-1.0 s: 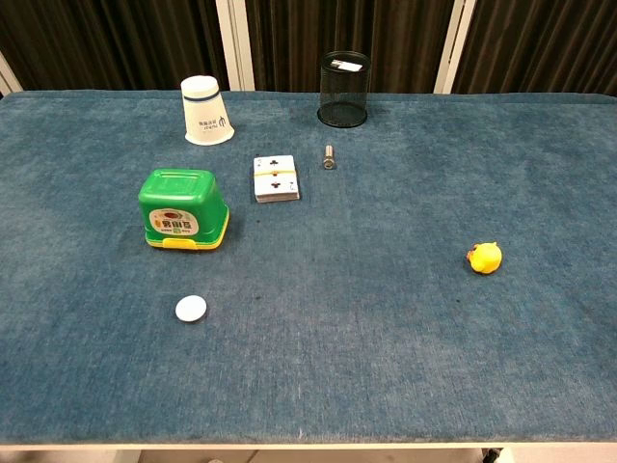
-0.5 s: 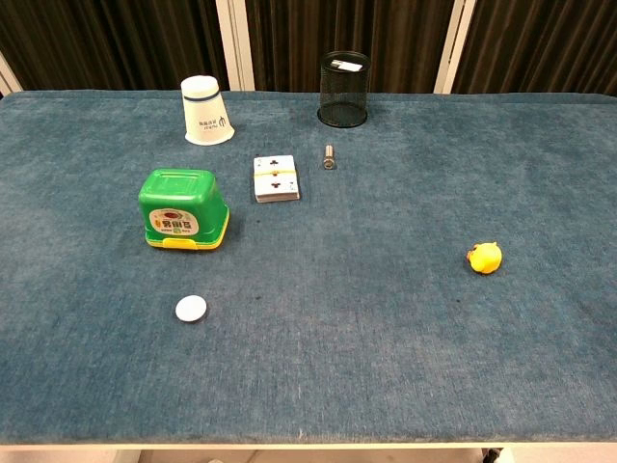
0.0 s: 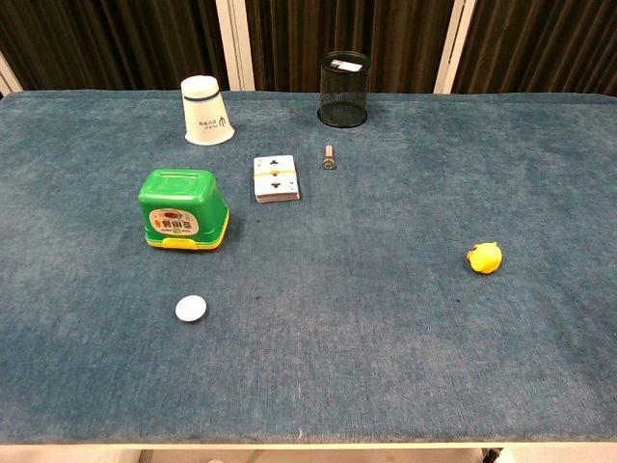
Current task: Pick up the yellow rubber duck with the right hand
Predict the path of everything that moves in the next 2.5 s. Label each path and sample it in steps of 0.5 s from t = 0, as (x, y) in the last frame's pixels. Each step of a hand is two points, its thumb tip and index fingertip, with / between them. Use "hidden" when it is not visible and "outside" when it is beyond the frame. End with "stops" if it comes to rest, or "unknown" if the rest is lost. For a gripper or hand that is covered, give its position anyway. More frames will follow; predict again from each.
yellow rubber duck: (485, 258) (485, 258) (485, 258) (484, 257) (482, 255) (484, 239)
right robot hand: outside (594, 277)/(546, 199) (541, 272)/(506, 214) (502, 270)/(478, 227) (486, 270)/(471, 238) (483, 254)/(475, 225)

